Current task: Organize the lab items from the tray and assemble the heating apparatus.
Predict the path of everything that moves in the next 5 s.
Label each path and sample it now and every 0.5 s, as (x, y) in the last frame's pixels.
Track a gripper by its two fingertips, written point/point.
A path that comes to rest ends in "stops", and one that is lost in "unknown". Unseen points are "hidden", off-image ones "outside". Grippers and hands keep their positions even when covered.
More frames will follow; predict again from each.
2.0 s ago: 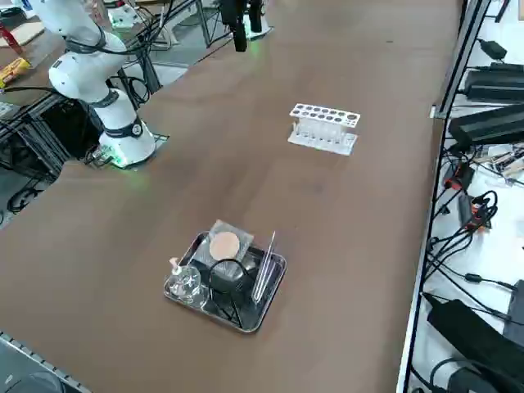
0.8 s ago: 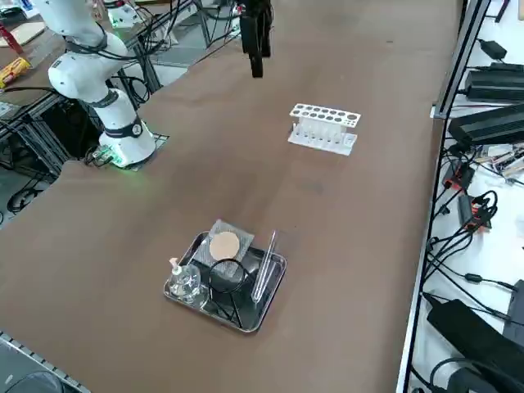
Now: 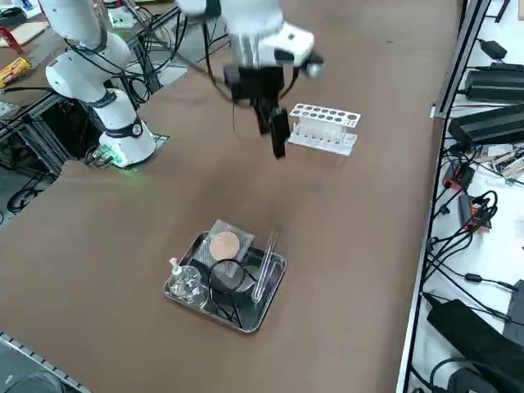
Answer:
gripper: (280, 158)/(265, 136) (285, 205)/(261, 184) (286, 221)/(258, 206) (284, 228)/(257, 216) (283, 234)/(259, 224) (282, 240)/(261, 230) (282, 241)/(263, 232) (281, 243)/(264, 235) (281, 244)/(265, 237) stops

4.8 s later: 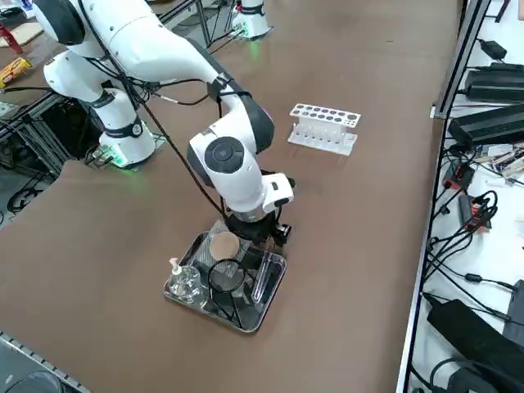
clear glass test tube: (264, 267) (263, 268) (261, 269) (270, 261) (280, 253) (291, 234) (305, 202) (325, 167) (345, 132) (355, 115) hidden
gripper: (280, 244)/(266, 238) (280, 244)/(268, 239) (279, 243)/(271, 240) (286, 242)/(279, 240) (299, 231)/(291, 228) (317, 210)/(310, 206) (332, 176)/(325, 172) (344, 132)/(336, 128) (365, 82)/(357, 79) (368, 58)/(360, 55) (368, 44)/(360, 42)

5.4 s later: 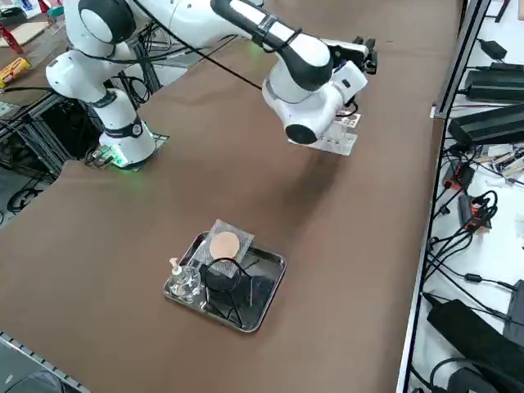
gripper: (370, 41)/(362, 40) (371, 48)/(363, 47) (367, 59)/(360, 58) (366, 64)/(359, 63) (366, 64)/(359, 62) (366, 65)/(359, 64) (363, 68)/(356, 67) (362, 70)/(355, 69) (361, 72)/(353, 71) (360, 77)/(351, 75) (358, 82)/(350, 80)

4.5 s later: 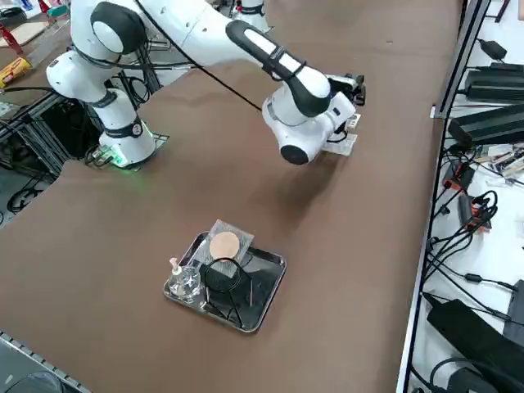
gripper: (360, 77)/(351, 75) (358, 82)/(350, 80) (361, 83)/(348, 81) (367, 84)/(347, 79) (364, 99)/(336, 85) (337, 128)/(313, 105) (283, 177)/(271, 144) (201, 220)/(210, 182) (157, 245)/(179, 210) (158, 267)/(186, 238) (158, 279)/(186, 250)

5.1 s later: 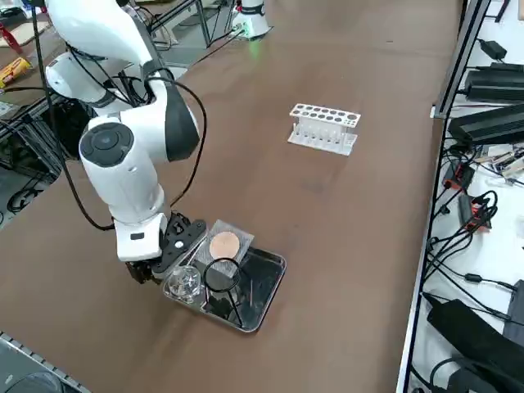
glass alcohol lamp: (184, 281) (184, 281) (184, 281) (184, 281) (184, 281) (183, 280) (183, 280) (193, 260) (208, 234) (231, 200) (257, 164)
gripper: (157, 281)/(185, 253) (159, 284)/(186, 257) (160, 286)/(185, 260) (162, 287)/(185, 264) (165, 286)/(186, 265) (168, 285)/(187, 267) (173, 282)/(184, 271) (178, 280)/(187, 271) (197, 241)/(205, 231) (219, 192)/(226, 183) (251, 161)/(257, 153)

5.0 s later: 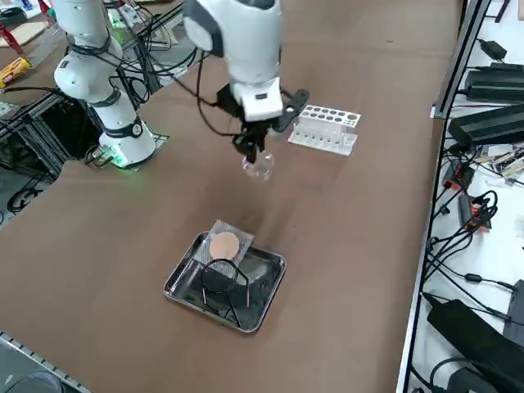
glass alcohol lamp: (257, 164) (267, 165) (269, 169) (262, 176) stops
gripper: (251, 161)/(257, 153) (267, 157)/(273, 150) (266, 165)/(271, 159) (259, 171)/(264, 166) (257, 174)/(268, 163) (254, 170)/(273, 150) (228, 194)/(252, 172) (208, 226)/(229, 197) (217, 259)/(233, 232) (221, 269)/(235, 245) (215, 276)/(229, 253)

